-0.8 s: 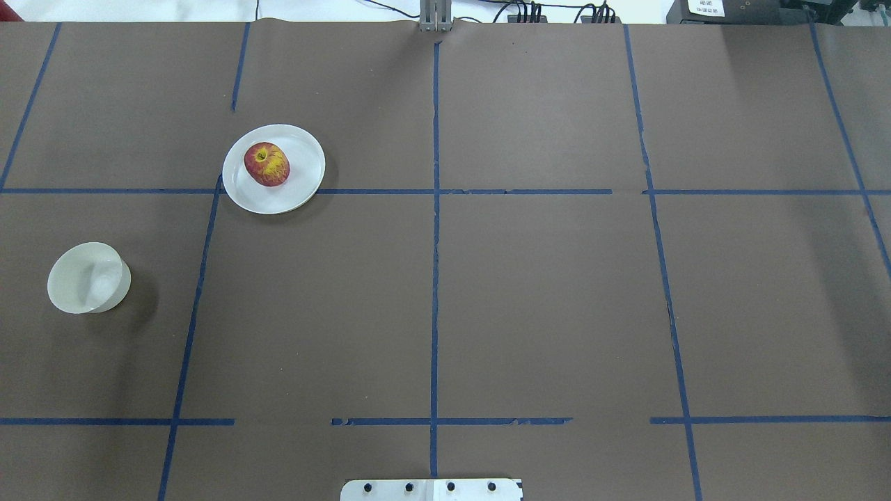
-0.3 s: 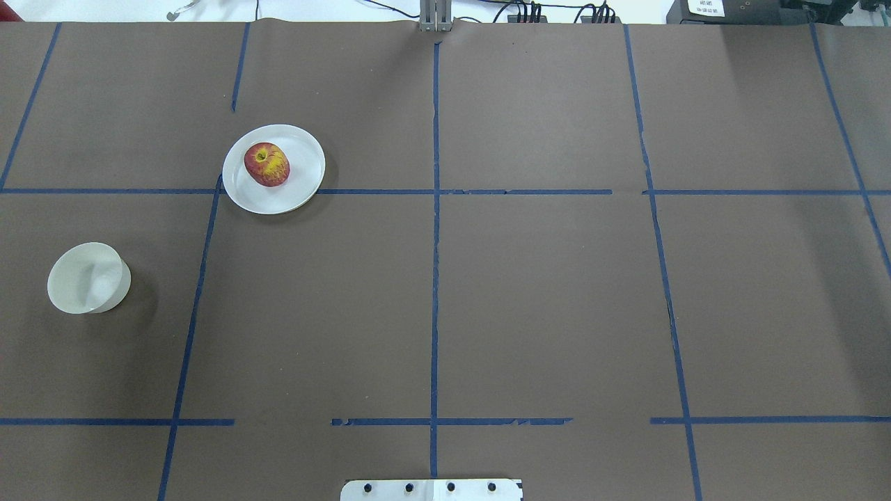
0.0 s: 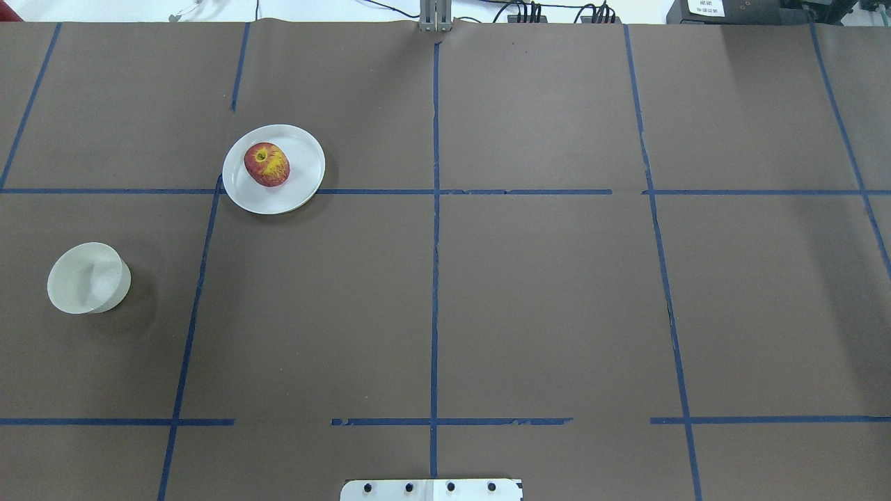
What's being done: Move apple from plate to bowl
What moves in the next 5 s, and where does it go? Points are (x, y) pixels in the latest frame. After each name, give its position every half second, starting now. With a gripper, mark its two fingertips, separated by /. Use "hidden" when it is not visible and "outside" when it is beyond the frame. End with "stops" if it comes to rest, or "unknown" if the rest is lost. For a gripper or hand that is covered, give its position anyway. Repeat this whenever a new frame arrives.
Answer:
red and yellow apple: (267, 164) (267, 164) (267, 164) (267, 164) (267, 164) (267, 164) (266, 164) (253, 155) (207, 147) (125, 187) (82, 216)
robot's left gripper: outside (22, 137)/(77, 140) (163, 168)/(215, 167) (217, 168)/(266, 167) (236, 155)/(284, 153) (243, 156)/(290, 154) (247, 165)/(293, 165) (242, 154)/(278, 153) (193, 146)/(232, 146) (110, 183)/(152, 185) (62, 215)/(104, 218)

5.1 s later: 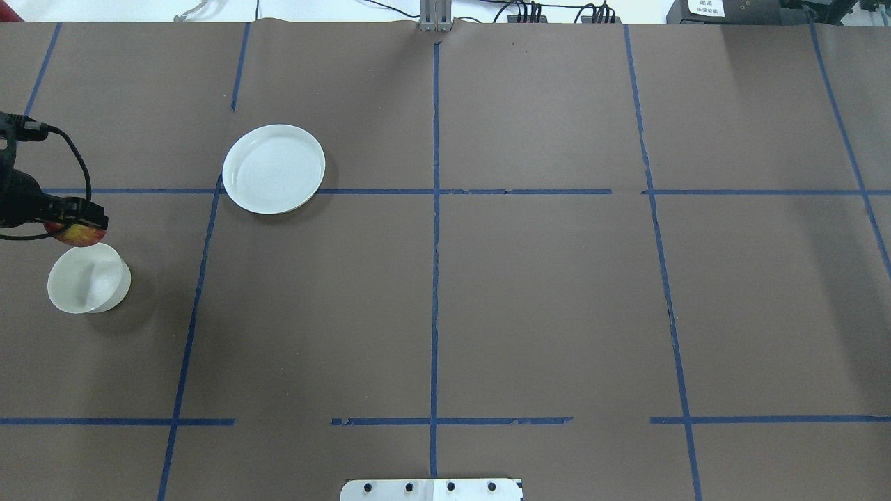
red and yellow apple: (77, 223) (86, 261) (75, 273) (79, 270) (85, 276) stops
robot's left gripper: (64, 225)/(106, 228) (72, 258)/(113, 261) (61, 270)/(103, 272) (56, 272)/(102, 274) (55, 266)/(109, 268) (13, 214)/(69, 216) outside outside outside outside outside

